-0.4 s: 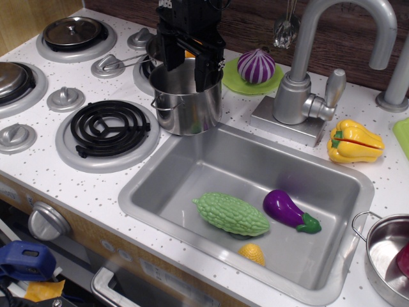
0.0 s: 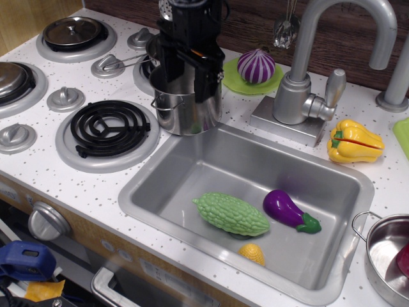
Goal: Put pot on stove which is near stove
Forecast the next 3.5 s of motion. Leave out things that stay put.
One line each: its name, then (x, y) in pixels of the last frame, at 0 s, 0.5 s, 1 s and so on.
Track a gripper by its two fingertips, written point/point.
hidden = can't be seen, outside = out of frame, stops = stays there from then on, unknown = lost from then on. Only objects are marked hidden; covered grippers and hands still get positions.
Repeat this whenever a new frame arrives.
tall steel pot: (187, 97) (186, 97) (186, 97) (184, 96) (175, 94) (152, 76) (129, 83) (106, 89)
black robot gripper: (172, 80)/(202, 101) (179, 88)/(201, 105) (186, 95)/(201, 109) (193, 103)/(201, 112) (190, 101)/(196, 108) (169, 86)/(175, 93) (145, 95)/(151, 102) (122, 104)/(127, 111)

